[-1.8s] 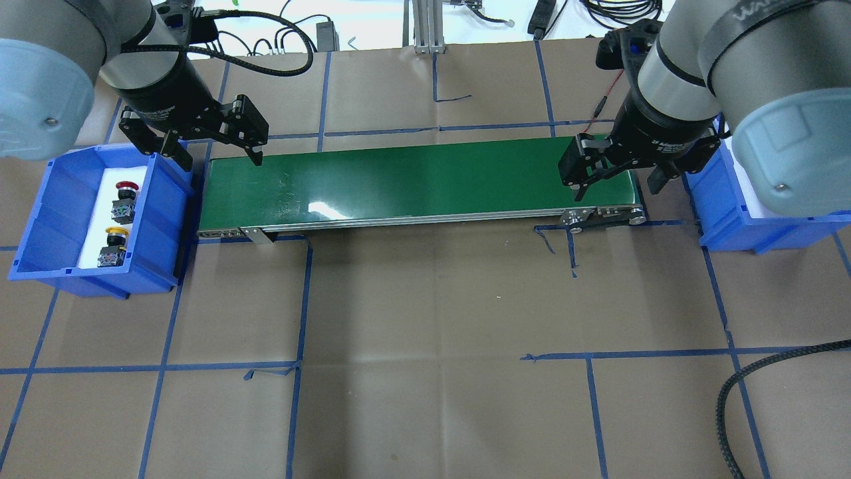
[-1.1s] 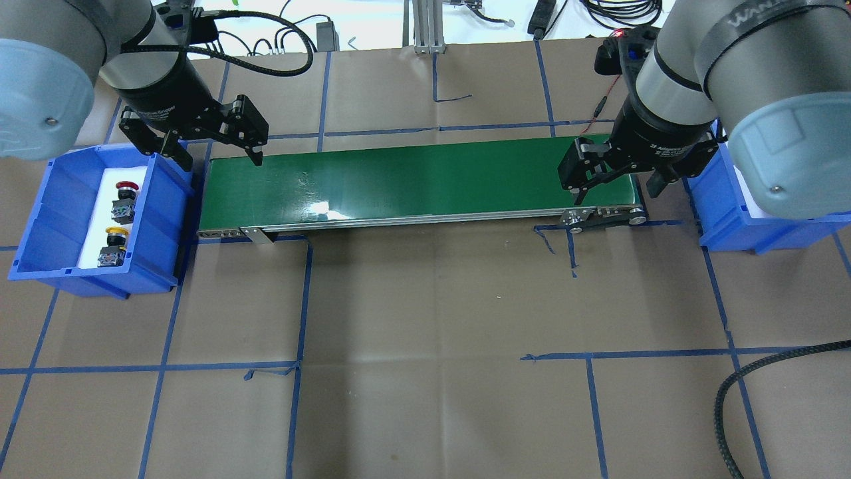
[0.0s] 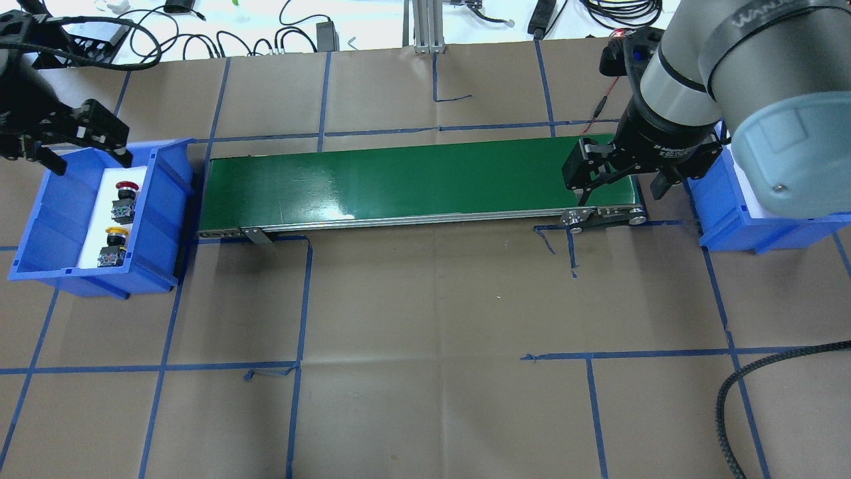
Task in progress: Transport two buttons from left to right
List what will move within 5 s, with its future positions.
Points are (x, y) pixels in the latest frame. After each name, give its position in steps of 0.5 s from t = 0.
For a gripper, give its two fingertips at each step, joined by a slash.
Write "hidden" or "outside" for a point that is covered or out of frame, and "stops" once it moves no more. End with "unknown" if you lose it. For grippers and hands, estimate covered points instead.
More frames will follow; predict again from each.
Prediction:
yellow-capped push button: (113, 246) (113, 246) (113, 246) (113, 246) (113, 246) (113, 246) (113, 246) (111, 245) (70, 217) (66, 202) (147, 182)
robot's left gripper: (70, 165)/(133, 158) outside/(53, 185) (21, 202)/(75, 195) (53, 227)/(103, 222) (74, 237)/(121, 232) (85, 243)/(131, 238) (96, 245)/(136, 241) (107, 234)/(123, 233) (72, 207)/(90, 205) (63, 191)/(80, 188) (150, 167)/(168, 163)

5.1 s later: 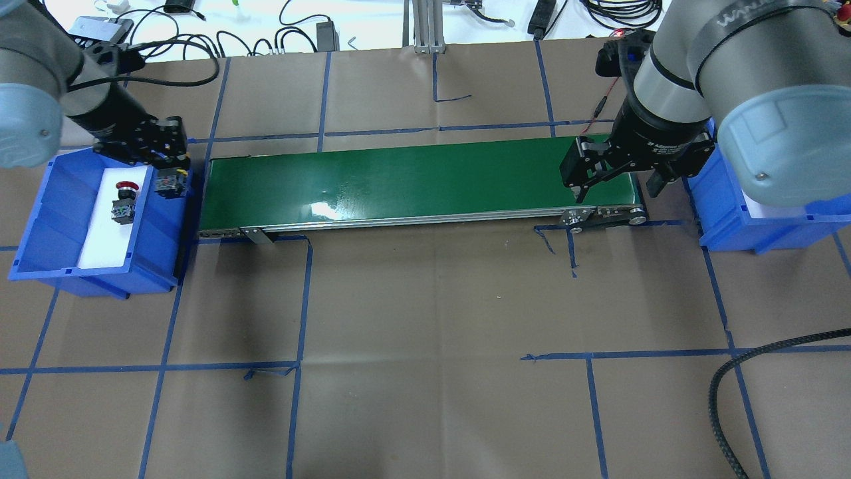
yellow-capped push button: (172, 177) (229, 185) (259, 189) (266, 189) (276, 188) (287, 186) (301, 185) (309, 185) (321, 184) (335, 182) (350, 181)
robot's left gripper: (182, 166)/(199, 162) (250, 179)/(266, 176) (253, 183)/(270, 180) (253, 177)/(270, 174) (226, 162)/(273, 152) (199, 136)/(252, 126) (156, 124)/(210, 115) (64, 144)/(116, 139) (49, 167)/(97, 163) (65, 181)/(110, 178) (86, 196)/(129, 194)

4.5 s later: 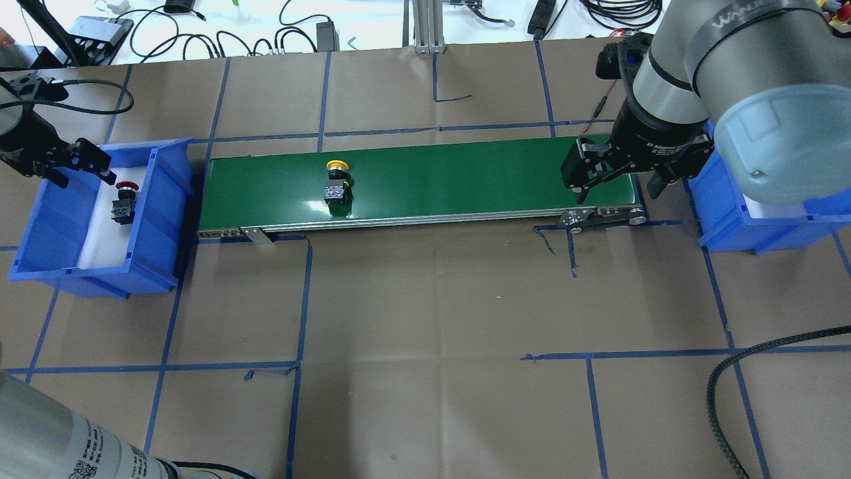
yellow-capped push button: (336, 182) (351, 181) (365, 181) (380, 180) (389, 179) (399, 178) (409, 177) (429, 176) (440, 175) (456, 174) (468, 173)
red-capped push button: (125, 202) (125, 202) (125, 202) (125, 202) (115, 193) (96, 180) (59, 162) (160, 145) (196, 164) (231, 185) (238, 189)
robot's left gripper: (66, 182)/(111, 179) (87, 197)/(130, 195) (99, 204)/(141, 202) (105, 200)/(137, 199) (106, 189)/(126, 189) (66, 169)/(88, 168) (59, 146)/(83, 146) (153, 137)/(176, 137) (201, 164)/(223, 164) (220, 183)/(241, 182) (220, 183)/(248, 183)
robot's right gripper: (582, 197)/(649, 192) (582, 197)/(649, 192) (582, 197)/(649, 192) (581, 197)/(649, 192) (582, 197)/(649, 192) (581, 196)/(649, 192) (581, 197)/(649, 192) (578, 199)/(645, 194) (573, 191)/(638, 186) (562, 181)/(622, 177) (557, 179)/(615, 178)

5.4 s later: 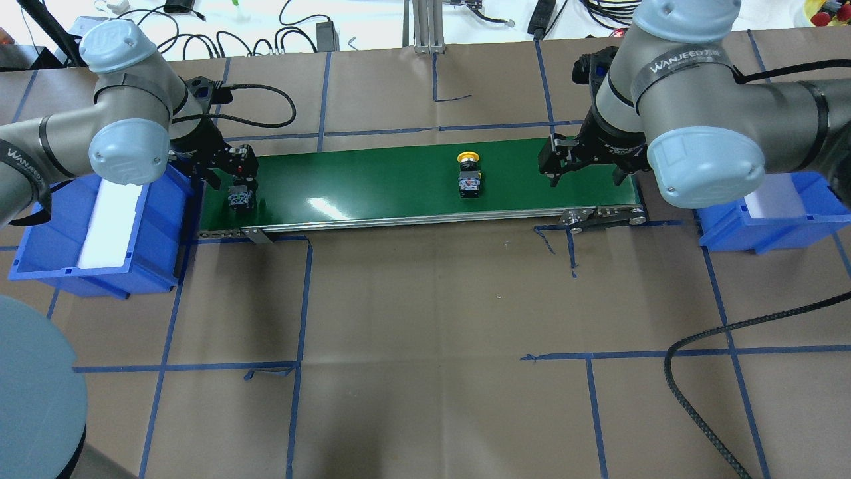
yellow-capped push button: (469, 173) (484, 172) (504, 171) (510, 170) (531, 169) (543, 169) (576, 153) (613, 138) (784, 138) (814, 158) (795, 175)
red-capped push button: (241, 189) (255, 188) (275, 186) (282, 186) (302, 185) (313, 184) (326, 183) (337, 182) (349, 181) (361, 181) (372, 180)
robot's left gripper: (193, 156)/(240, 156) (164, 159)/(224, 154) (176, 180)/(242, 177) (177, 176)/(243, 174) (177, 170)/(243, 167) (183, 168)/(250, 164) stops
robot's right gripper: (554, 173)/(611, 172) (542, 161)/(596, 162) (531, 144)/(581, 147) (525, 154)/(574, 157) (519, 158)/(566, 163) (522, 170)/(563, 173) (552, 170)/(573, 169) (626, 135)/(650, 132) (790, 140)/(817, 136) (810, 163)/(836, 161) (784, 176)/(808, 174)

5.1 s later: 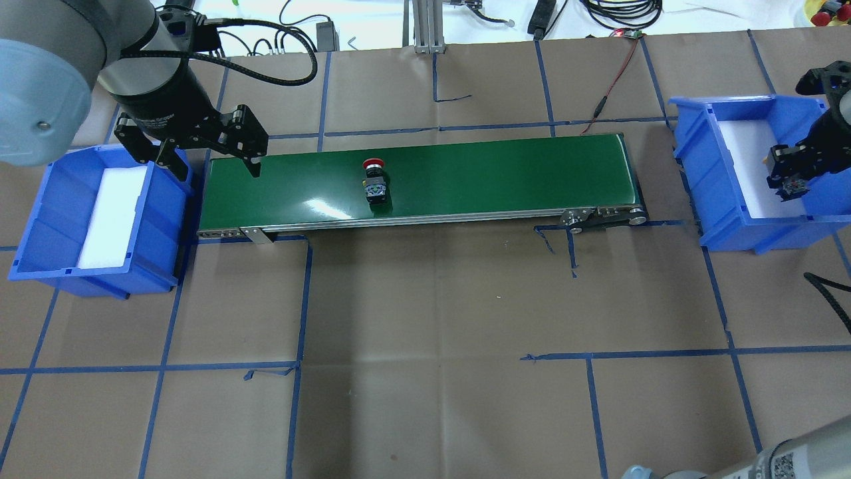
yellow-capped push button: (787, 178) (772, 188) (767, 190) (765, 190) (762, 190) stops
red-capped push button: (375, 180) (386, 180) (397, 179) (408, 178) (419, 177) (429, 176) (441, 175) (455, 175) (465, 174) (476, 174) (486, 173)
robot's right gripper: (777, 179)/(801, 177) (760, 190)/(782, 189) (755, 195)/(776, 194) (753, 192)/(776, 191) (741, 180)/(787, 179) (760, 149)/(814, 146) (747, 110)/(807, 106) (632, 101)/(690, 96) (571, 109)/(629, 101) (565, 116)/(623, 108) (565, 121)/(622, 113)

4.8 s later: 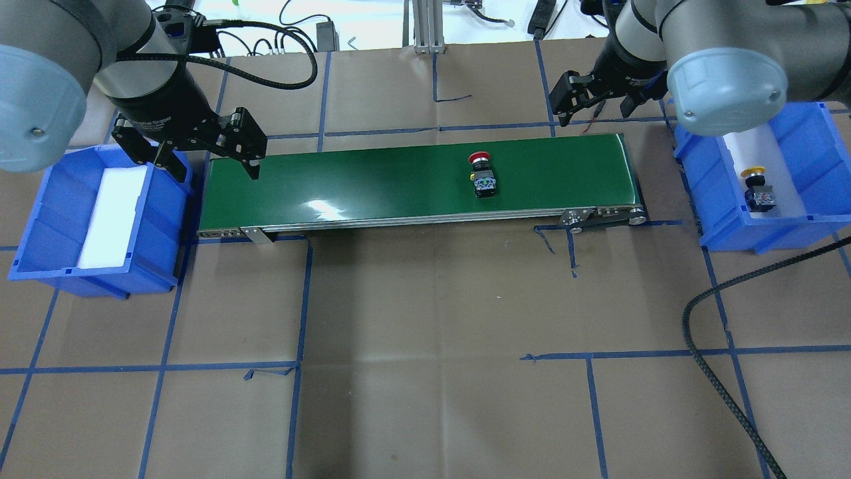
red-capped push button: (483, 173) (491, 173) (504, 172) (516, 171) (526, 170) (543, 169) (555, 169) (566, 169) (583, 159) (632, 128) (716, 101)
robot's right gripper: (565, 119)/(622, 111) (564, 126)/(620, 119) (559, 142)/(613, 136) (553, 151)/(605, 148) (550, 144)/(599, 142) (548, 150)/(597, 148) (546, 158)/(595, 158) (545, 170)/(592, 170) (565, 169)/(588, 169) (622, 123)/(647, 123) (744, 93)/(771, 91)

